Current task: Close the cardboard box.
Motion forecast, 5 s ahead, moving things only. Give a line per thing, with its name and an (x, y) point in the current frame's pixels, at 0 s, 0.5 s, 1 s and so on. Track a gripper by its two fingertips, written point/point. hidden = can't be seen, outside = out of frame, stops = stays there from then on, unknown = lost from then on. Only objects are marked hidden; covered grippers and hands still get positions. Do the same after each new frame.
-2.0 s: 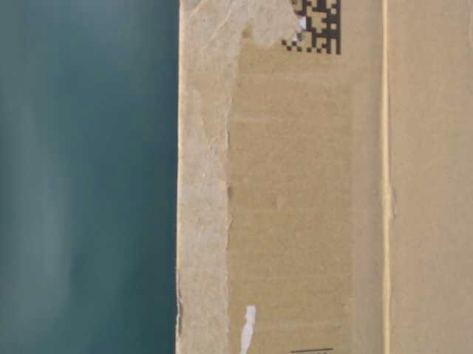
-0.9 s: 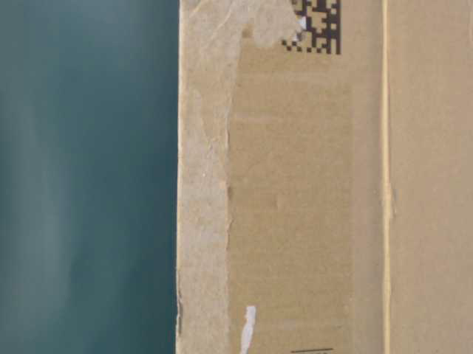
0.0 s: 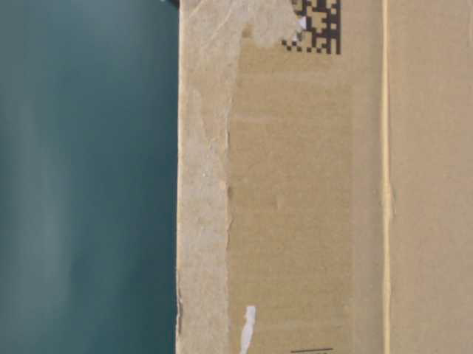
cardboard box: (325, 177) (325, 177) (325, 177) (325, 177) (325, 177) (325, 177) (325, 177) (325, 177) (325, 177) (332, 177) (356, 177)
left gripper: outside (248, 284)/(248, 284) (311, 275)/(311, 275) (296, 211)/(296, 211) (285, 166)/(285, 166) (301, 162)/(301, 162) (305, 161)/(305, 161) (305, 161)/(305, 161) (306, 160)/(306, 160) (306, 159)/(306, 159) (305, 155)/(308, 158)
right gripper: outside (248, 118)/(248, 118) (299, 103)/(299, 103) (310, 100)/(310, 100) (310, 100)/(310, 100) (310, 100)/(310, 100) (217, 94)/(221, 92) (115, 82)/(126, 76) outside (204, 30)/(217, 26) (288, 60)/(300, 54)

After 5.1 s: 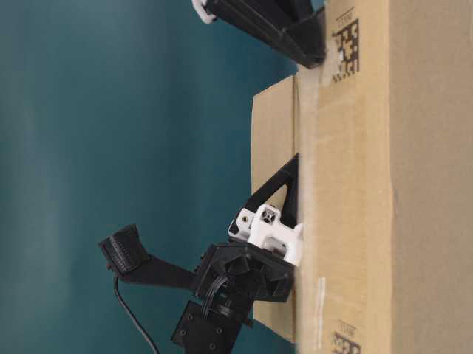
cardboard box: (362, 177) (360, 177) (347, 177) (347, 177) (347, 177) (343, 177) (336, 177) (345, 177) (359, 177) (382, 177) (384, 177)
left gripper: (305, 154)/(308, 158) (300, 155)/(308, 160) (203, 176)/(210, 181) (187, 205)/(192, 209) (225, 217)/(227, 221) (228, 222)/(230, 226) (212, 229)/(213, 234) (229, 230)/(231, 235) (256, 229)/(259, 235) (297, 258)/(304, 265) (304, 266)/(312, 273)
right gripper: (311, 68)/(323, 62) (330, 72)/(341, 67) (328, 73)/(340, 68) (327, 74)/(339, 69) (326, 75)/(338, 70) (325, 76)/(337, 71) (323, 77)/(334, 71) (321, 79)/(332, 73) (319, 80)/(330, 75) (314, 84)/(326, 78) (310, 85)/(322, 79)

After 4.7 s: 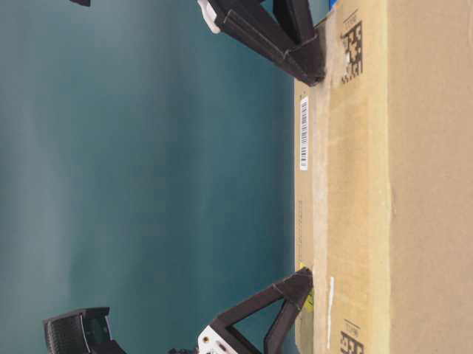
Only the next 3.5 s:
left gripper: (306, 268)/(312, 274) (302, 265)/(311, 272) (277, 289)/(289, 297) (285, 322)/(300, 330) (309, 330)/(323, 338) (316, 329)/(328, 336) stops

